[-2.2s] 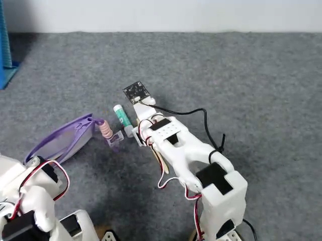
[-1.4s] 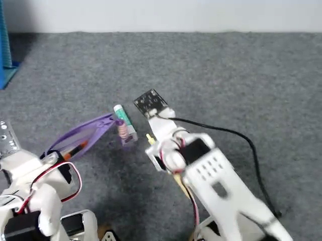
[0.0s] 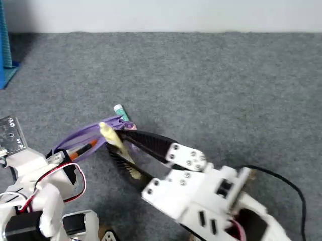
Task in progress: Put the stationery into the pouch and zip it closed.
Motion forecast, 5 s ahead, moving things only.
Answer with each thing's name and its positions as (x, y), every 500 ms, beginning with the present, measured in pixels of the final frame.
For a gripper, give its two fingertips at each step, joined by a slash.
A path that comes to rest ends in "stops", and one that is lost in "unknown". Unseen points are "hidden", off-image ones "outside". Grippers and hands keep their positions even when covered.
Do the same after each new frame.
purple mesh zipper pouch: (87, 139) (91, 139) (91, 139) (92, 140) (88, 140) (77, 140) (66, 139) stops
yellow pen: (120, 149) (108, 136) (107, 132) (106, 129) (99, 129) (84, 131) (68, 134) (65, 135) stops
green and white glue stick: (124, 121) (124, 121) (124, 121) (124, 121) (124, 121) (124, 121) (124, 121) (125, 120) (127, 119) (130, 126) (157, 156)
left gripper: (53, 150)/(57, 152) (57, 150)/(61, 152) (58, 149)/(62, 151) (59, 149)/(62, 151) (55, 151)/(59, 153) (44, 155)/(48, 157) (33, 158)/(37, 160) stops
right gripper: (106, 143)/(115, 130) (96, 134)/(106, 122) (94, 131)/(108, 114) (93, 128)/(110, 106) (99, 129)/(117, 107) (116, 136)/(131, 121) (133, 143)/(146, 135) (133, 139)/(145, 133) (129, 132)/(140, 127) (129, 134)/(138, 129) (155, 161)/(164, 156)

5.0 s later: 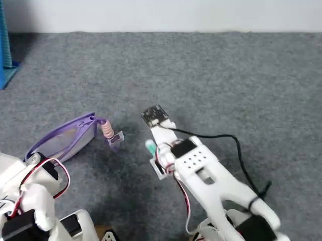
purple mesh zipper pouch: (64, 139) (64, 139) (64, 139) (64, 139) (68, 138) (86, 138) (90, 138) stops
yellow pen: (65, 135) (65, 135) (65, 135) (65, 135) (63, 149) (84, 147) (89, 147) (89, 147) (89, 147) stops
green and white glue stick: (157, 156) hidden hidden (167, 173) (165, 174) (155, 155) (142, 138) (122, 125) (112, 128) (102, 131) (96, 139)
left gripper: (31, 159)/(35, 161) (31, 159)/(35, 161) (31, 159)/(35, 161) (32, 160)/(36, 162) (36, 156)/(40, 158) (53, 148)/(57, 150) (57, 147)/(61, 148) stops
right gripper: (155, 161)/(164, 156) (162, 167)/(171, 162) (152, 162)/(162, 156) (154, 162)/(163, 157) (152, 162)/(161, 156) (142, 151)/(154, 142) (130, 138)/(144, 126) (114, 127)/(128, 113) (106, 130)/(119, 115) (98, 133)/(110, 117) (116, 141)/(131, 126)

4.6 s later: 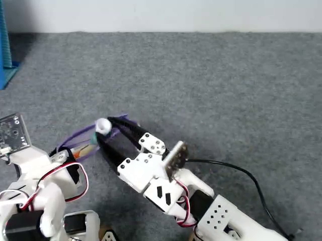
purple mesh zipper pouch: (91, 138) (91, 139) (92, 139) (94, 139) (100, 141) (108, 151) (108, 154) (110, 148) (115, 131) (126, 126) (153, 122)
yellow pen: (89, 148) (87, 149) (87, 150) (88, 150) (93, 151) (103, 158) (105, 164) (107, 158) (111, 142) (121, 141) (147, 132)
green and white glue stick: (100, 132) (95, 141) (94, 143) (94, 142) (100, 141) (109, 145) (116, 149) (119, 149) (125, 151) (130, 145) (144, 146)
orange and black marker: (85, 149) (85, 149) (85, 149) (85, 149) (91, 149) (101, 158) (102, 166) (103, 159) (105, 137) (116, 135) hidden
cream white pen: (80, 148) (80, 148) (80, 148) (80, 148) hidden (96, 157) (97, 163) (101, 155) (107, 135) (119, 131) (152, 114)
left gripper: (57, 147)/(62, 148) (57, 147)/(62, 148) (57, 147)/(62, 149) (57, 147)/(64, 148) (53, 151)/(78, 145) (41, 165)/(96, 155) (54, 170)/(109, 170) (70, 151)/(119, 159) (52, 125)/(98, 125) (81, 109)/(111, 110) (110, 113)/(131, 117)
right gripper: (96, 133)/(108, 117) (121, 144)/(137, 128) (130, 133)/(146, 123) (133, 126)/(143, 120) (137, 125)/(147, 118) (135, 124)/(145, 113) (131, 122)/(141, 109) (135, 127)/(145, 114) (142, 137)/(152, 125) (149, 144)/(161, 137) (158, 154)/(170, 145)

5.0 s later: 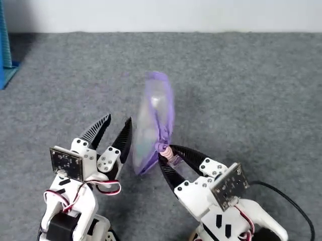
purple mesh zipper pouch: (153, 122) (156, 122) (158, 121) (159, 123) (159, 125) (159, 123) (154, 116) (157, 117) (156, 121) (154, 127) (155, 132)
yellow pen: (147, 132) (149, 131) (151, 131) hidden hidden hidden (150, 115) (153, 115) hidden hidden hidden
cream white pen: (152, 114) (157, 114) (162, 114) (164, 117) (165, 117) (163, 117) (158, 115) (160, 115) hidden hidden hidden
left gripper: (110, 113)/(131, 117) (117, 129)/(141, 139) (124, 145)/(152, 160) (129, 141)/(153, 161) (133, 146)/(155, 166) (138, 144)/(156, 163) (138, 132)/(151, 151) (140, 132)/(150, 146) (137, 137)/(146, 145) (132, 143)/(141, 148) (129, 147)/(139, 150)
right gripper: (158, 154)/(170, 145) (158, 153)/(170, 144) (157, 153)/(171, 144) (153, 160)/(166, 147) (153, 160)/(165, 147) (153, 160)/(165, 148) (153, 161)/(163, 149) (153, 160)/(164, 148) (166, 146)/(177, 135) (188, 123)/(200, 114) (210, 109)/(223, 100)

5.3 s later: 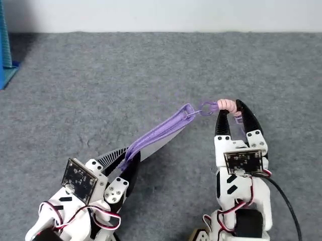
purple mesh zipper pouch: (158, 135) (148, 125) (132, 119) (102, 121) (96, 122) stops
yellow pen: hidden hidden (129, 132) (108, 131) (101, 131) stops
green and white glue stick: hidden hidden (123, 146) (98, 140) (92, 138) stops
orange and black marker: hidden hidden (136, 122) (112, 125) (105, 127) stops
cream white pen: hidden hidden (139, 119) (115, 120) (108, 122) stops
left gripper: (129, 148)/(140, 151) (125, 144)/(136, 147) (94, 128)/(120, 128) (46, 116)/(79, 109) (58, 128)/(68, 126) (76, 137)/(80, 137) (85, 140)/(89, 140) (89, 143)/(93, 143) (89, 156)/(93, 156) (90, 161)/(94, 161) (91, 163)/(95, 163)
right gripper: (223, 109)/(237, 99) (229, 125)/(258, 114) (215, 132)/(260, 124) (211, 133)/(259, 127) (210, 141)/(224, 140) (206, 147)/(211, 147) (201, 150)/(205, 149) (198, 159)/(202, 158) (201, 173)/(206, 172) (206, 175)/(210, 174) (208, 175)/(212, 174)

